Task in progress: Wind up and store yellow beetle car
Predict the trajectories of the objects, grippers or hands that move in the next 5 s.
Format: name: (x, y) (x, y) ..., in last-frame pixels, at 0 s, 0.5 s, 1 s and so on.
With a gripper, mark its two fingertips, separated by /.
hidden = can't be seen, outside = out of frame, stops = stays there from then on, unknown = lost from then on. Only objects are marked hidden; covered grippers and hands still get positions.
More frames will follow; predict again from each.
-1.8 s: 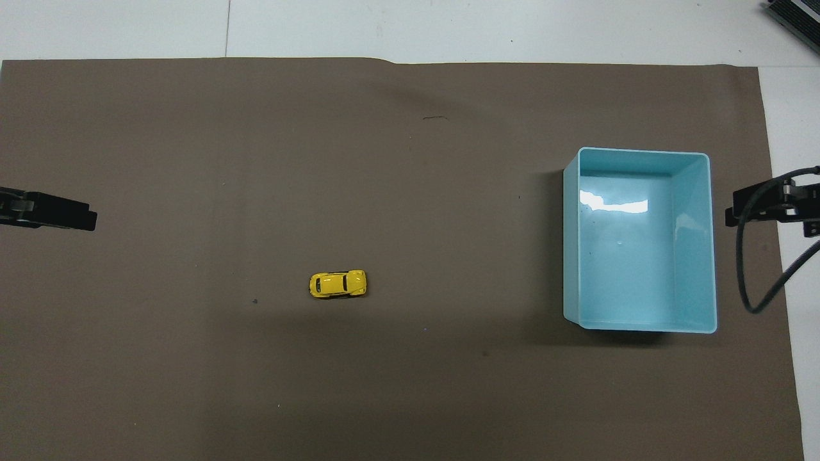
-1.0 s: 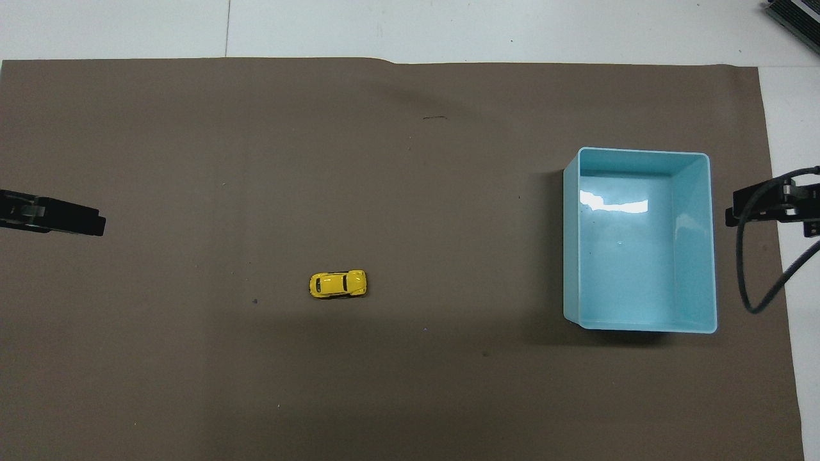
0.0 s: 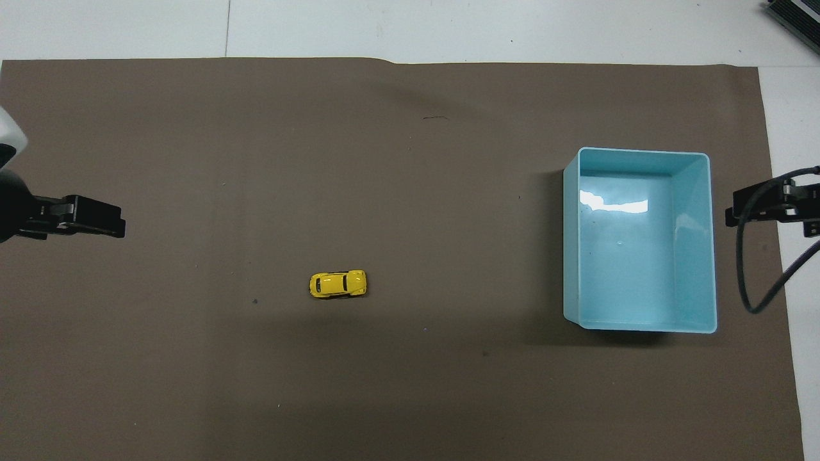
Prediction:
yellow beetle toy car: (338, 284) (338, 284) (338, 284) (338, 284) (338, 284) (338, 284) (338, 284) (338, 284) (341, 286) (340, 285) (313, 280)
robot's left gripper: (122, 227)/(48, 234) (166, 211)/(108, 254) (174, 194)/(154, 259) (222, 203)/(225, 266) (290, 239)/(296, 294) (332, 259)/(341, 307) (339, 268)/(349, 314) (339, 268)/(349, 312) (342, 275)/(347, 295) (338, 274)/(342, 294) (290, 266)/(293, 286)

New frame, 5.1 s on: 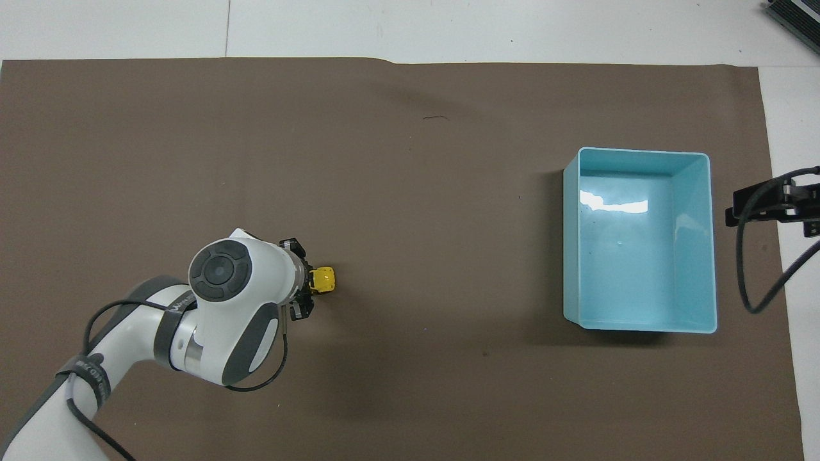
yellow beetle toy car: (306, 279) (250, 270) (277, 270) (390, 260) (505, 245) (535, 243) stops
robot's left gripper: (277, 264)/(280, 285) (250, 260)/(253, 280) (238, 237)/(243, 282) (236, 231)/(241, 277) (236, 223)/(242, 269) (202, 193)/(213, 240) (175, 154)/(189, 207) (113, 117)/(135, 177) (117, 122)/(108, 187) (116, 156)/(75, 208) (118, 186)/(61, 221)
robot's right gripper: (805, 228)/(732, 218) (805, 228)/(732, 218) (805, 228)/(732, 218) (805, 228)/(732, 218) (805, 228)/(732, 218) (800, 216)/(727, 210) (734, 208)/(667, 197) (678, 205)/(618, 185) (616, 204)/(571, 169) (565, 221)/(540, 175) (541, 235)/(536, 188)

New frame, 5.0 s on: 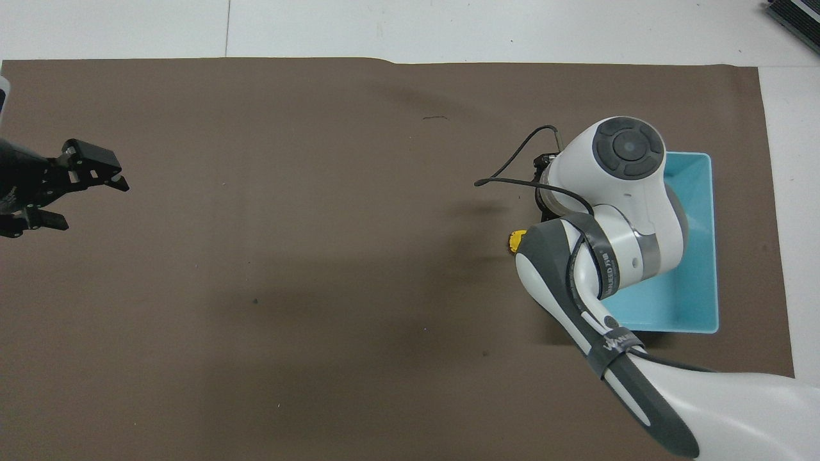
yellow beetle toy car: (537, 243) (537, 243) (533, 243) hidden hidden (574, 216) (614, 214) (648, 213) (637, 237) (625, 254) (624, 257)
robot's left gripper: (119, 185)/(62, 221) (104, 200)/(40, 209) (83, 190)/(12, 192) (90, 192)/(13, 190) (81, 208)/(2, 205) (79, 219)/(1, 217) (88, 225)/(13, 223) (92, 225)/(17, 223) (83, 225)/(7, 223) stops
robot's right gripper: (542, 234)/(536, 187) (535, 258)/(530, 215) (532, 251)/(528, 228) (509, 244)/(504, 220) (528, 234)/(516, 210) (595, 220)/(572, 202) (640, 223)/(611, 214) (668, 219)/(639, 219) (648, 239)/(621, 240) (640, 259)/(608, 260) (671, 249)/(622, 250)

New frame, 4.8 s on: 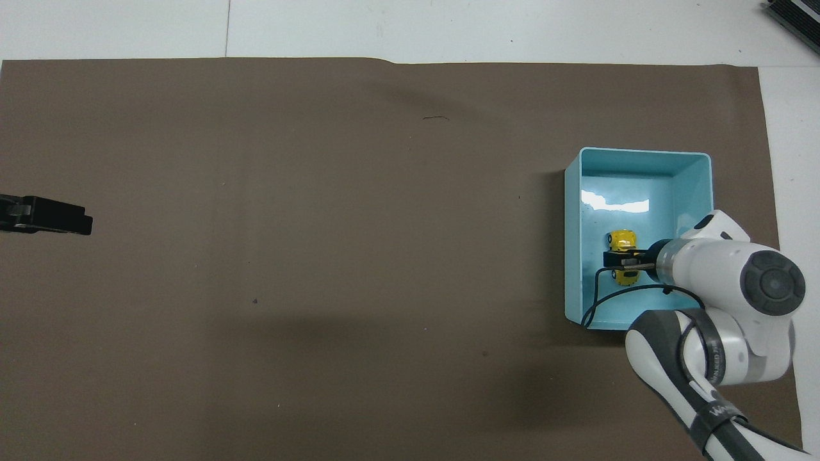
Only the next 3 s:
robot's right gripper: (658, 253)/(611, 255) (699, 237)/(644, 237) (775, 230)/(706, 226) outside/(754, 238) outside/(748, 230) (813, 227)/(738, 221) (805, 226)/(731, 220)

